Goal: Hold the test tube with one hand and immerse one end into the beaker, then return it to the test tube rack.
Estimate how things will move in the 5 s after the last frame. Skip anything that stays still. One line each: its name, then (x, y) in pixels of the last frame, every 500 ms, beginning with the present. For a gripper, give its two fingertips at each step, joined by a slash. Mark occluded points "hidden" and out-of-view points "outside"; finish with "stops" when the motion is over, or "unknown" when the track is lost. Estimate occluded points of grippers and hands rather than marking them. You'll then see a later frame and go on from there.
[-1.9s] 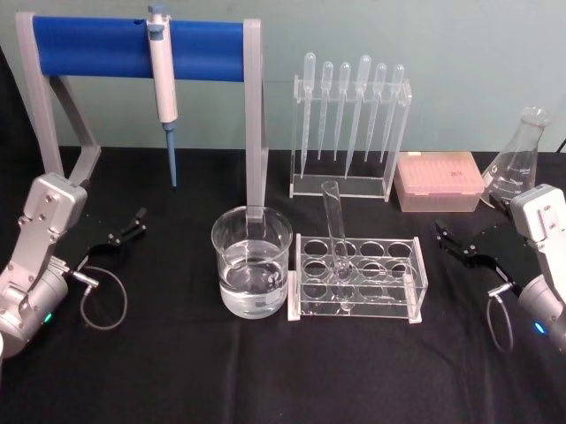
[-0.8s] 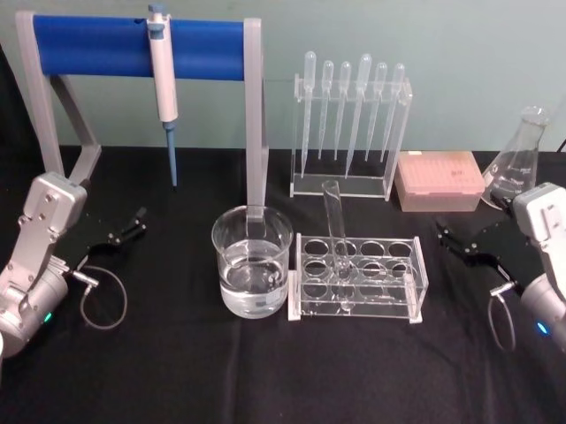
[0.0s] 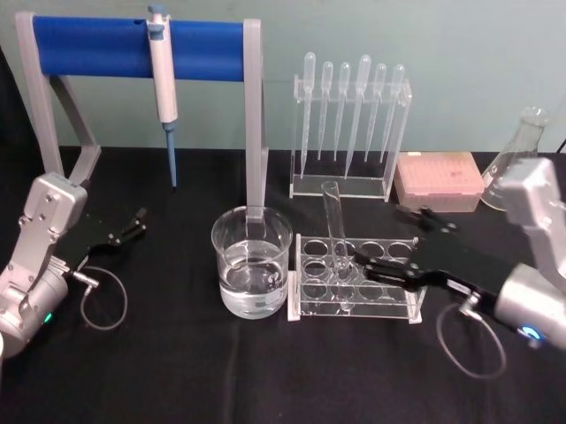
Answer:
glass test tube: (338, 246) (338, 246) (338, 246) (341, 238) (348, 196) (351, 187) stops
robot's right gripper: (355, 257)/(393, 216) (314, 244)/(347, 204) (318, 231)/(340, 206) (324, 214)/(333, 206) (335, 169)/(345, 160) (338, 159)/(348, 150) stops

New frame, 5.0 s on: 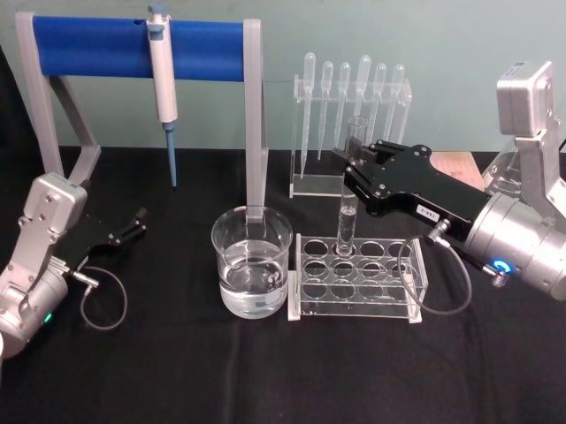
glass test tube: (351, 186) (351, 186) (351, 186) (351, 186) (314, 163) (254, 167) (252, 212) (252, 229) (253, 227) stops
robot's right gripper: (337, 160)/(347, 151) (337, 160)/(347, 151) (337, 160)/(347, 151) (337, 160)/(347, 151) (295, 127)/(306, 117) (229, 149)/(239, 140) (234, 209)/(243, 200) (238, 202)/(248, 192) stops

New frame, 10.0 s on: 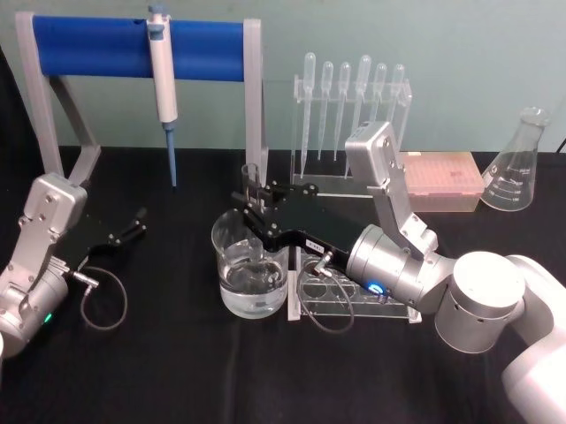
glass test tube: (254, 224) (254, 224) (254, 224) (254, 224) (254, 224) (254, 224) (254, 224) (254, 224) (254, 224) (254, 224) (254, 207)

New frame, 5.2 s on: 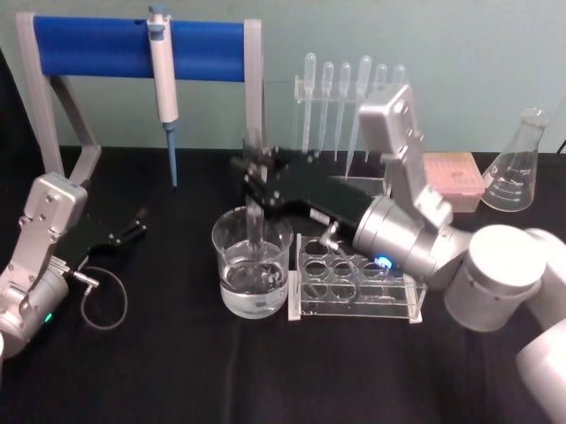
glass test tube: (255, 195) (294, 125) (340, 168) (348, 200) (344, 213) (341, 227) (338, 245) stops
robot's right gripper: (236, 166)/(246, 156) (278, 97)/(290, 87) (332, 146)/(344, 136) (334, 179)/(345, 170) (326, 183)/(337, 174) (322, 201)/(332, 192) (317, 216)/(329, 205) (339, 243)/(375, 217) (440, 234)/(494, 214) (443, 242)/(498, 221) (443, 243)/(497, 222)

